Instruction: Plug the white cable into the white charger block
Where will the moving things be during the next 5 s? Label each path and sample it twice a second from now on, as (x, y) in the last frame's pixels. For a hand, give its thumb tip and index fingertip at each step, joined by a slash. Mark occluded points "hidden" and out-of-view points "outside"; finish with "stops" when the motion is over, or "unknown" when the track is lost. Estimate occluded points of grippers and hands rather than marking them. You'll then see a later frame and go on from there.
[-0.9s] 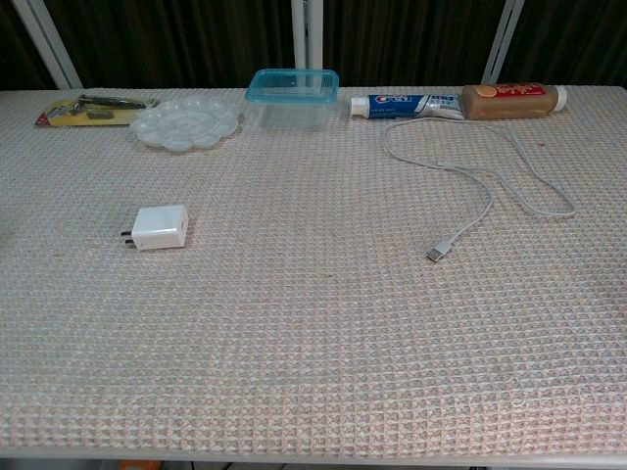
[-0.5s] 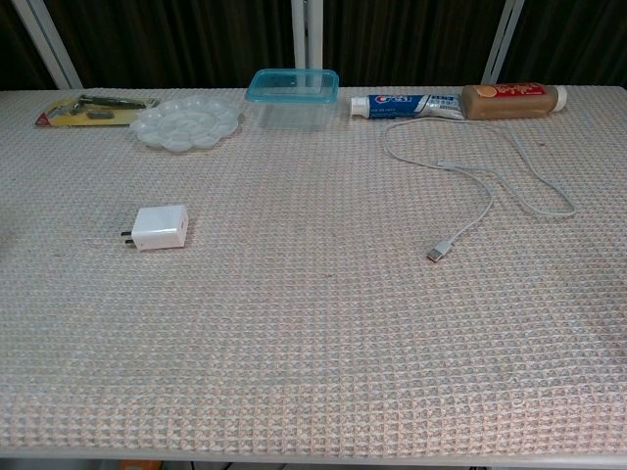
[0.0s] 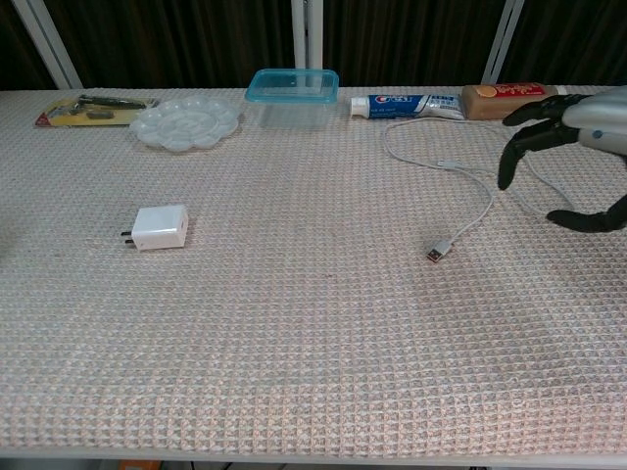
white charger block: (159, 227) (159, 227) (159, 227) (159, 227) (159, 227) (159, 227) (159, 227) (159, 227) (159, 227) (165, 224) (191, 201)
white USB cable: (478, 174) (478, 174) (478, 174) (478, 174) (481, 171) (484, 167) (494, 156) (499, 153) (499, 154) (499, 156) (488, 158)
left robot hand: outside outside outside outside outside (19, 241)/(84, 152) (107, 254)/(158, 181) (159, 250)/(174, 203) (157, 246)/(168, 204) (166, 243)/(170, 202) (193, 220)/(194, 178)
right robot hand: (549, 215)/(503, 187) (464, 253)/(427, 229) (458, 258)/(434, 243) (449, 254)/(435, 245) (456, 231)/(444, 219) (475, 199)/(463, 186) (516, 140)/(504, 126) (537, 123)/(526, 110) (540, 128)/(529, 115) (544, 134)/(533, 120) (500, 139)/(489, 125)

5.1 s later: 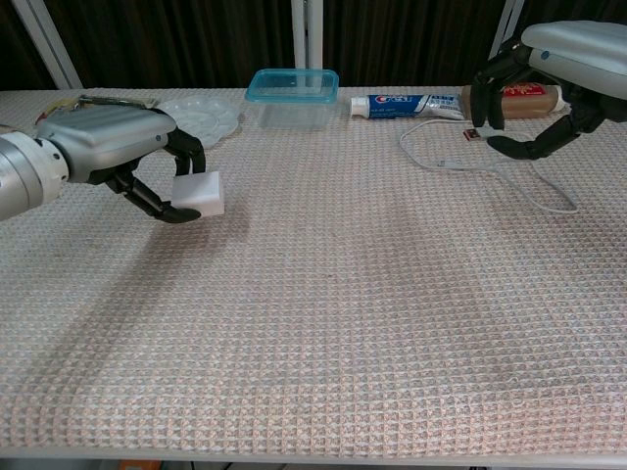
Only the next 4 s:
white charger block: (197, 195) (223, 160) (233, 140) (245, 130) (248, 128) (247, 130) (245, 132) (234, 139) (199, 177)
white USB cable: (486, 159) (465, 156) (447, 154) (438, 153) (435, 153) (434, 154) (433, 155) (431, 156) (423, 165)
left robot hand: (199, 214)/(200, 172) (228, 179)/(223, 138) (240, 159)/(230, 119) (254, 149)/(239, 110) (258, 147)/(242, 107) (258, 148)/(243, 108) (259, 150)/(242, 111) (244, 156)/(230, 116) (192, 199)/(196, 150)
right robot hand: (489, 140)/(478, 126) (380, 142)/(372, 129) (316, 135)/(310, 123) (294, 129)/(289, 118) (285, 131)/(281, 120) (280, 136)/(277, 124) (280, 140)/(276, 126) (309, 146)/(303, 117) (406, 125)/(392, 82)

